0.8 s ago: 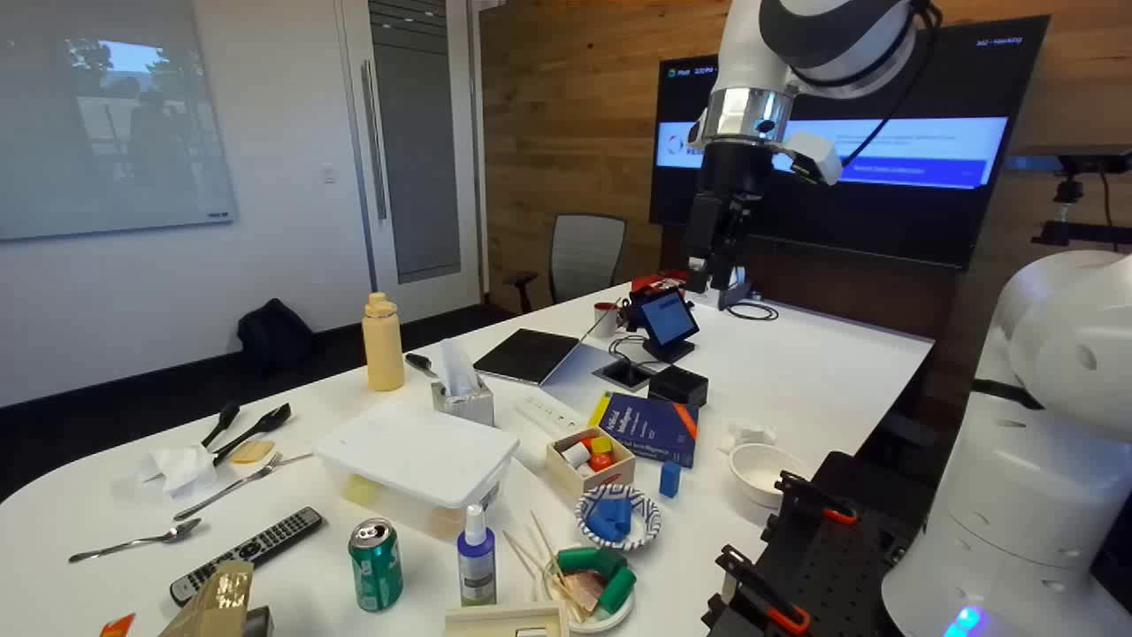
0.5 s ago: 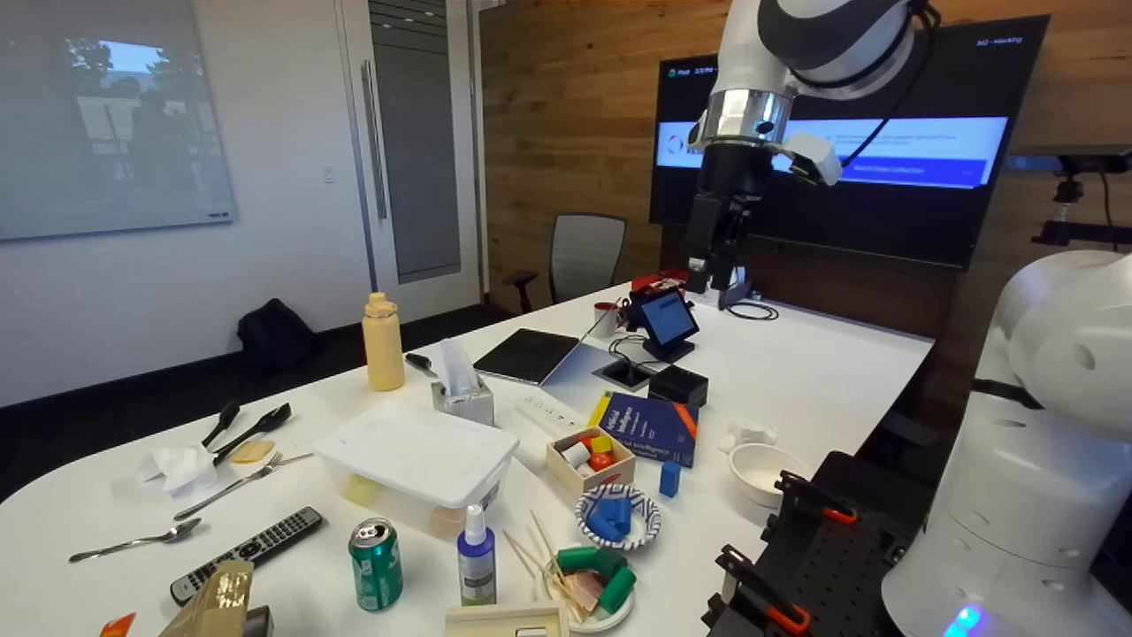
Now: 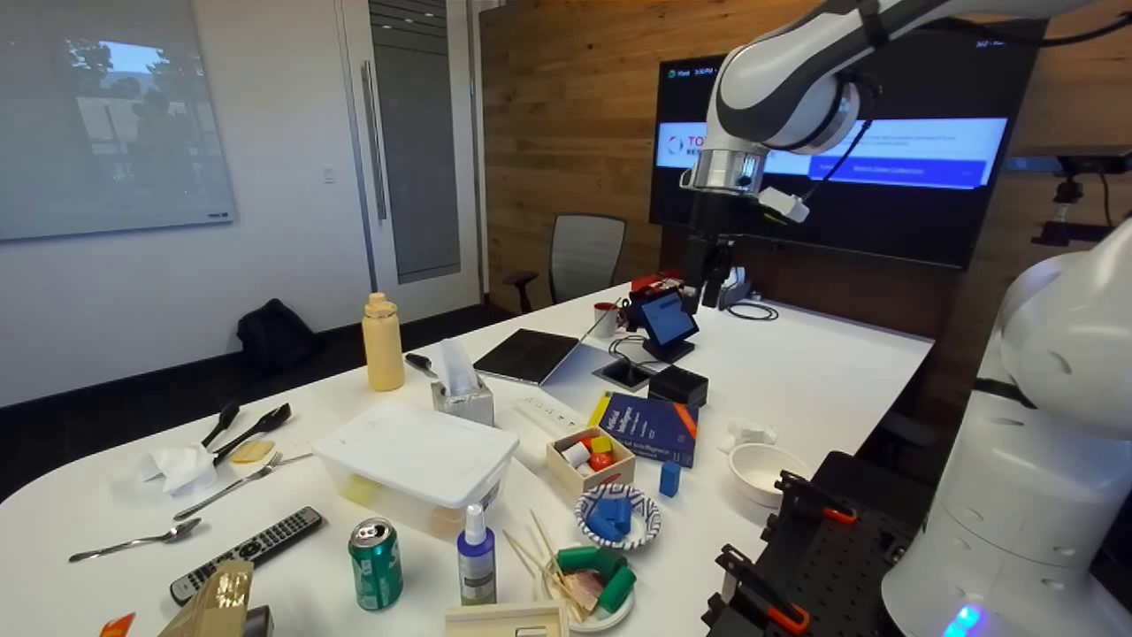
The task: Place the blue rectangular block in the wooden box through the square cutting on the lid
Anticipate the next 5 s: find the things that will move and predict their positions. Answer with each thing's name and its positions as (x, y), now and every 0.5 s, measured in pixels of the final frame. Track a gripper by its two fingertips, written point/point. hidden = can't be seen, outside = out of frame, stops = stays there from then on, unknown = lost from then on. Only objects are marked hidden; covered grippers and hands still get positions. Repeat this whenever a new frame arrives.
blue rectangular block: (669, 478) (669, 478) (669, 478) (669, 478) (669, 478) (669, 478) (669, 478) (662, 467) (651, 449) (626, 450) (606, 467)
gripper: (706, 306)/(688, 312) (726, 374)/(712, 384) (708, 420)/(692, 435) (695, 438)/(678, 454) (690, 456)/(672, 473) (687, 461)/(668, 480) (681, 468)/(667, 482) (675, 472)/(668, 479) (659, 445)/(653, 454) (635, 423)/(630, 432) (609, 450)/(608, 462)

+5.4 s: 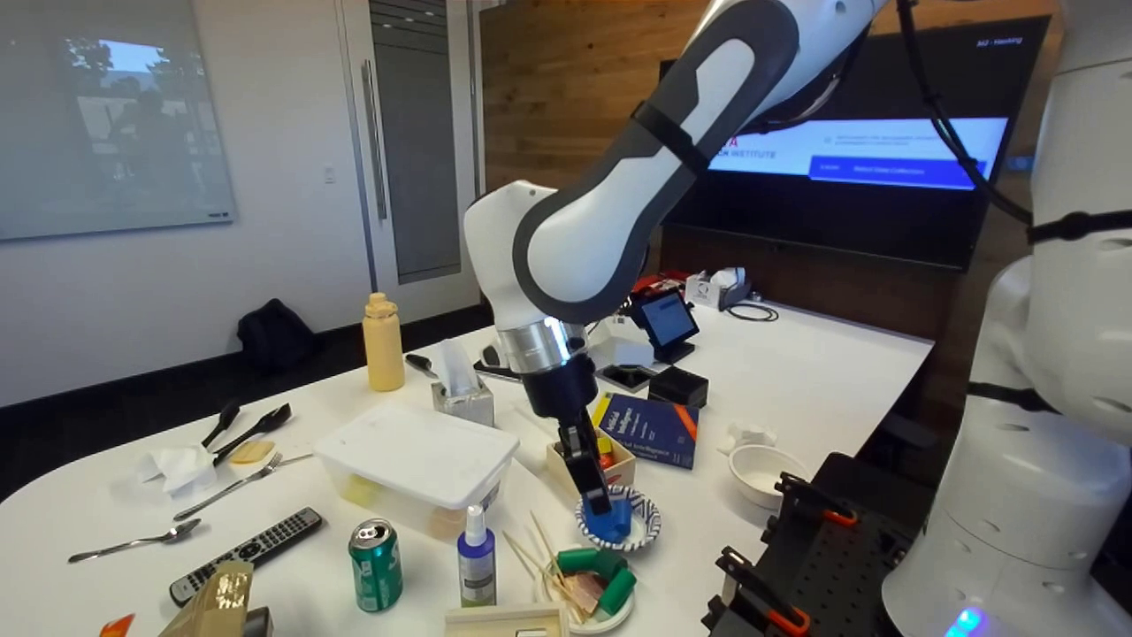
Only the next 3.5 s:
blue rectangular block: (600, 513) (571, 565) (543, 605) (536, 628) hidden hidden hidden hidden
gripper: (597, 492)/(600, 508) (573, 543)/(577, 562) (545, 583)/(547, 604) (537, 598)/(539, 619) (532, 610)/(535, 632) (527, 610)/(529, 633) (525, 612)/outside (519, 588)/outside

